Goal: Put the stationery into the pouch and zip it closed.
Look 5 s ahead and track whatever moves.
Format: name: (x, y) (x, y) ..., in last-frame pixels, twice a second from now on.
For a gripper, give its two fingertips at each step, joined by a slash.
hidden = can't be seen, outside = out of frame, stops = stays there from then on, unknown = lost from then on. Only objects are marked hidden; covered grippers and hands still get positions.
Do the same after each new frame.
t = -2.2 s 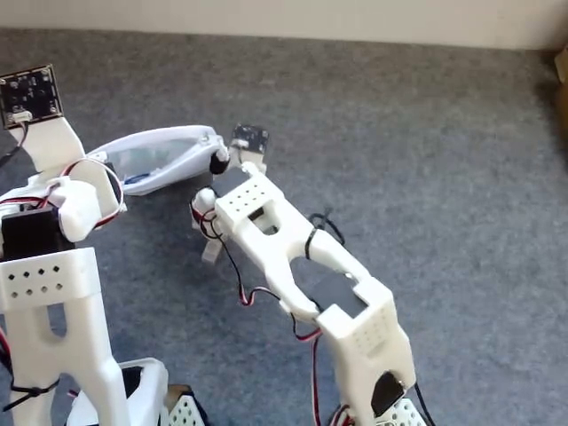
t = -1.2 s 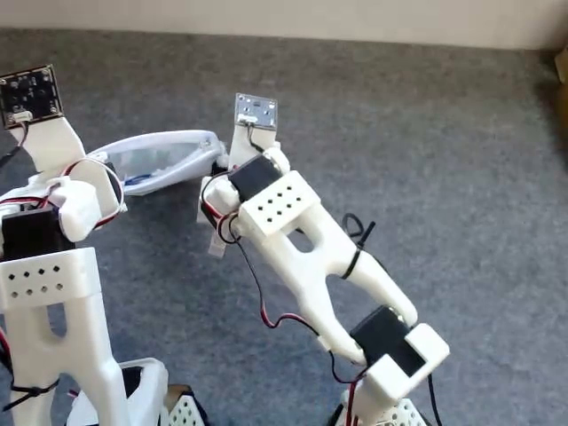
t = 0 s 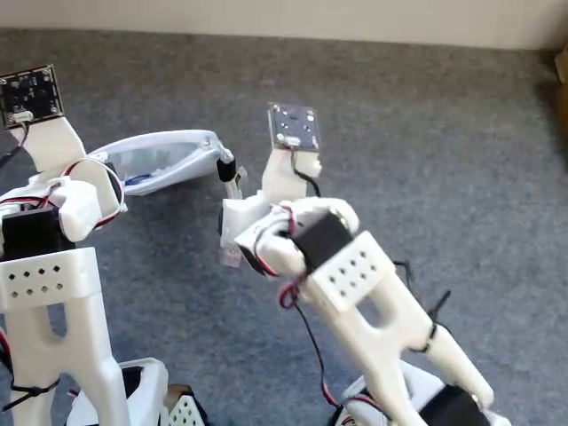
translucent zipper pouch: (157, 162) (163, 165) (169, 167) (170, 167) (172, 169) (174, 172) (176, 176) (175, 174) (174, 172) (174, 174) (173, 180)
white eraser: (263, 212) (241, 192) (219, 172) (182, 156) (173, 160) (180, 170) (195, 181) stops
left gripper: (104, 179)/(110, 181) (110, 178)/(117, 180) (117, 178)/(123, 179) (117, 178)/(123, 179) (118, 179)/(124, 181) (120, 181)/(126, 182) (122, 182)/(129, 184) (121, 181)/(128, 183) (121, 180)/(127, 182) (121, 182)/(127, 184) (122, 191)/(129, 193)
right gripper: (253, 211)/(271, 204) (235, 185)/(257, 179) (217, 158)/(242, 154) (169, 154)/(193, 143) (160, 160)/(177, 145) (166, 169)/(182, 153) (175, 177)/(193, 157) (187, 184)/(205, 163) (194, 200)/(213, 176) (196, 202)/(215, 183) (209, 198)/(229, 181)

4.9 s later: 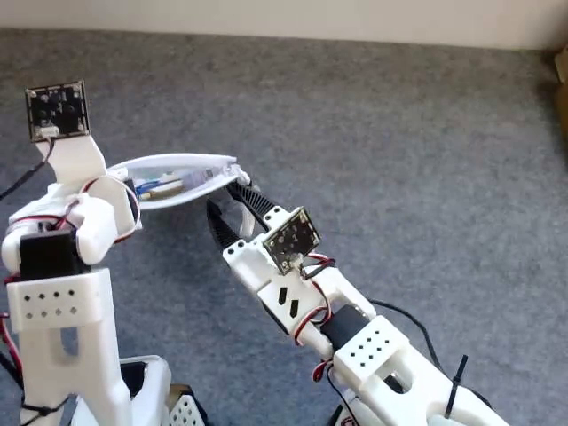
translucent zipper pouch: (173, 179) (173, 183) (172, 185) (172, 185) (172, 185) (172, 185) (172, 185) (171, 188) (171, 191) (176, 194) (199, 196)
white eraser: (197, 178) (196, 181) (196, 182) (196, 182) (196, 182) (196, 182) (196, 183) (194, 184) (192, 187) (191, 191) (182, 175)
left gripper: (122, 189)/(128, 191) (122, 194)/(129, 196) (122, 195)/(128, 196) (122, 194)/(128, 196) (122, 194)/(128, 196) (122, 194)/(128, 196) (122, 194)/(128, 196) (120, 195)/(126, 196) (119, 195)/(126, 196) (123, 193)/(129, 195) (152, 186)/(159, 189)
right gripper: (208, 199)/(227, 182) (235, 189)/(255, 174) (245, 199)/(276, 178) (230, 205)/(269, 178) (222, 201)/(257, 176) (221, 200)/(250, 178) (221, 198)/(243, 181) (221, 198)/(239, 184) (225, 211)/(241, 197) (233, 238)/(247, 224) (234, 277)/(248, 265)

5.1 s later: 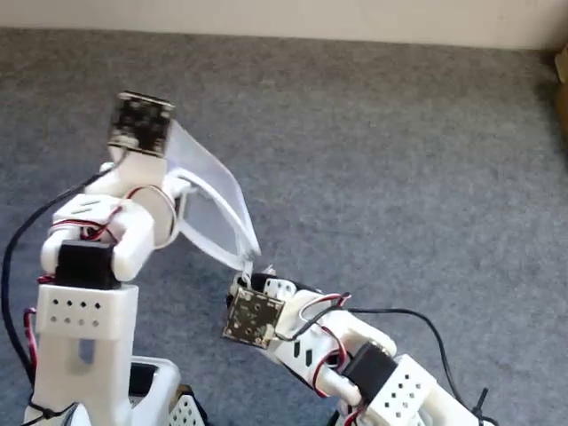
translucent zipper pouch: (204, 197) (266, 185) (279, 187) (291, 189) (304, 192) (311, 185) (318, 178) (321, 177) (324, 178) (327, 181) (332, 185)
white eraser: (179, 170) (248, 160) (253, 165) (258, 171) (263, 177) (267, 172) (272, 170) (274, 171) (277, 173) (278, 177) (281, 185)
left gripper: (160, 185)/(166, 187) (236, 182)/(245, 189) (214, 183)/(238, 193) (193, 183)/(232, 196) (171, 184)/(225, 200) (204, 192)/(241, 234) (241, 204)/(268, 237) (257, 201)/(282, 237) (270, 203)/(294, 241) (277, 211)/(300, 249) (285, 210)/(307, 248)
right gripper: (234, 286)/(248, 274) (231, 294)/(246, 279) (237, 283)/(252, 270) (243, 273)/(259, 262) (249, 263)/(265, 254) (271, 246)/(288, 237) (286, 242)/(303, 233) (293, 243)/(310, 235) (301, 244)/(317, 235) (307, 244)/(325, 235) (307, 243)/(331, 233)

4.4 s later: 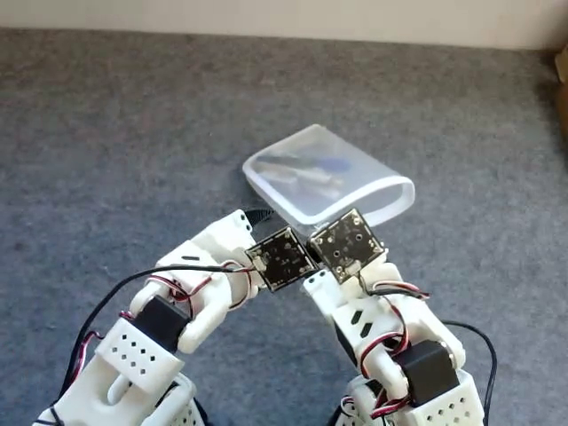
translucent zipper pouch: (327, 180) (331, 185) (335, 189) (334, 189) (333, 188) (333, 186) (332, 185) (332, 182) (331, 181) (323, 179) (307, 183)
white eraser: (278, 175) (280, 184) (283, 193) (282, 193) (282, 193) (283, 193) (283, 193) (282, 193) (281, 192) (273, 193) (251, 200)
left gripper: (275, 211)/(299, 249) (284, 210)/(306, 249) (292, 209)/(312, 248) (304, 209)/(323, 244) (308, 209)/(323, 237) (310, 209)/(319, 229) (311, 209)/(315, 221) (313, 206)/(316, 220) (310, 202)/(313, 218) (305, 200)/(307, 217) (294, 207)/(297, 221)
right gripper: (307, 244)/(324, 235) (307, 243)/(330, 233) (306, 242)/(335, 231) (306, 245)/(331, 233) (310, 242)/(334, 231) (315, 238)/(340, 228) (319, 233)/(345, 225) (336, 207)/(361, 200) (351, 194)/(373, 187) (359, 180)/(381, 173) (356, 180)/(378, 173)

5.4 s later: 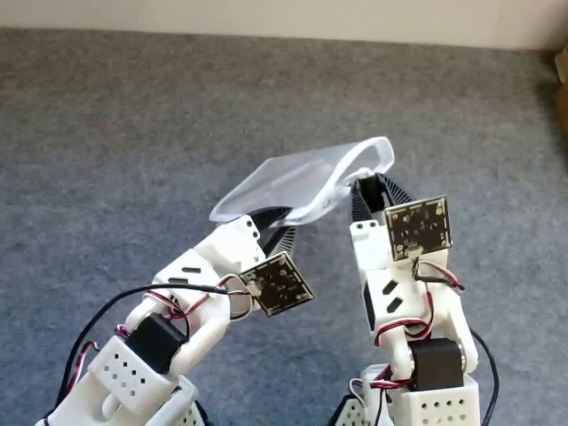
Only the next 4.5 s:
translucent zipper pouch: (304, 184) (299, 185) (284, 196) (276, 207) (298, 222) (335, 239) stops
white eraser: (248, 201) (244, 203) (232, 213) (222, 220) (249, 236) (295, 256) stops
left gripper: (293, 209)/(296, 223) (287, 209)/(290, 223) (273, 222)/(277, 236) (254, 233)/(258, 246) (234, 238)/(250, 255) (214, 240)/(245, 263) (196, 244)/(225, 264) (166, 248)/(190, 260) (149, 256)/(169, 262) (154, 268)/(166, 272)
right gripper: (355, 181)/(377, 173) (357, 179)/(380, 172) (377, 171)/(400, 164) (382, 176)/(407, 169) (398, 188)/(428, 184) (415, 215)/(450, 214) (406, 244)/(435, 241) (395, 268)/(413, 266) (391, 284)/(402, 282) (397, 285)/(408, 284)

